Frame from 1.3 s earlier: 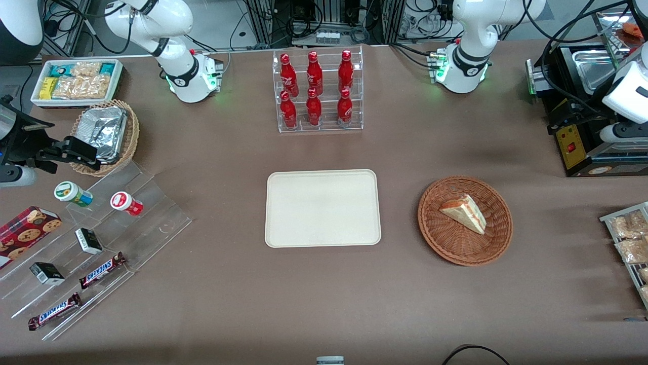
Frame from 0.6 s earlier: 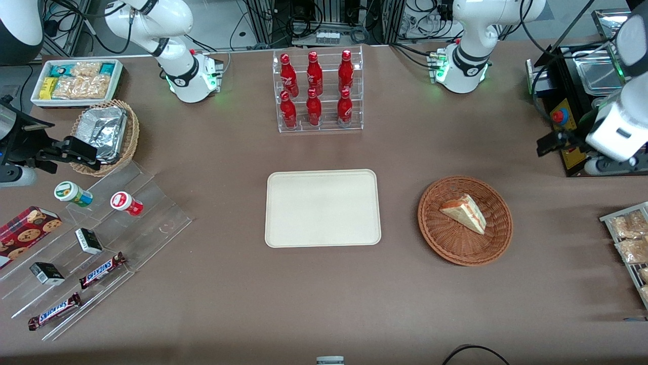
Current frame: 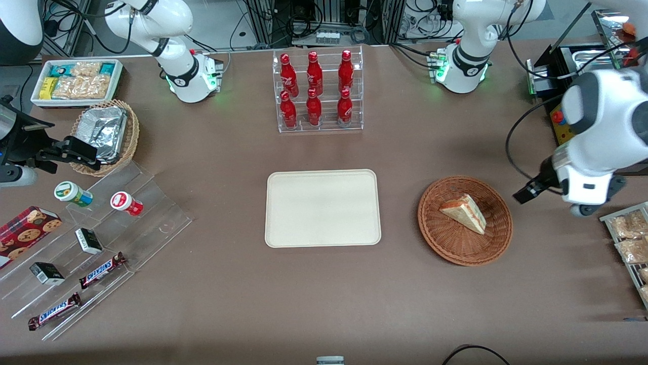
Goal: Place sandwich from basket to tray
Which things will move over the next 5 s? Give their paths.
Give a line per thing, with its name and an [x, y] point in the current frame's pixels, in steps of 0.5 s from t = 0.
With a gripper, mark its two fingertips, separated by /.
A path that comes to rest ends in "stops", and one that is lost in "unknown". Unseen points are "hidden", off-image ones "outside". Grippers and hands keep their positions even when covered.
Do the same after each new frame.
wedge sandwich: [465, 213] [465, 213] [465, 213] [465, 214] [465, 215] [454, 205] [413, 200] [365, 203] [339, 205] [332, 205] [332, 205]
gripper: [517, 196]/[542, 176] [483, 209]/[496, 185] [470, 215]/[480, 191] [460, 216]/[471, 193] [460, 212]/[465, 200] [458, 197]/[462, 192] [409, 181]/[412, 178] [354, 184]/[358, 182] [335, 187]/[339, 186] [332, 190]/[336, 190] [330, 193]/[339, 192]

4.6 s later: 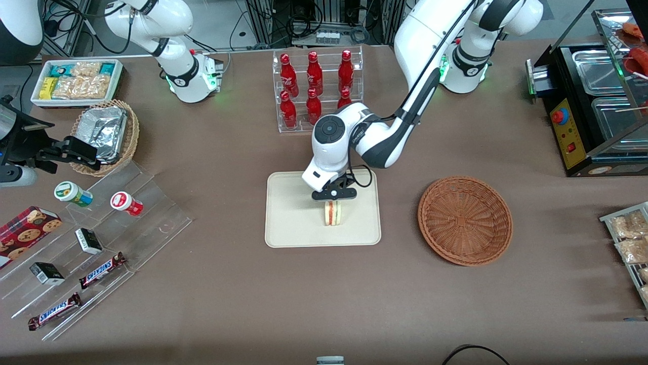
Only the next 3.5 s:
gripper: [332, 191]/[336, 191] [328, 193]/[341, 192] [326, 188]/[352, 184] [337, 181]/[367, 174] [392, 177]/[425, 163] [470, 162]/[508, 149] [507, 142]/[546, 135] [538, 131]/[577, 127]

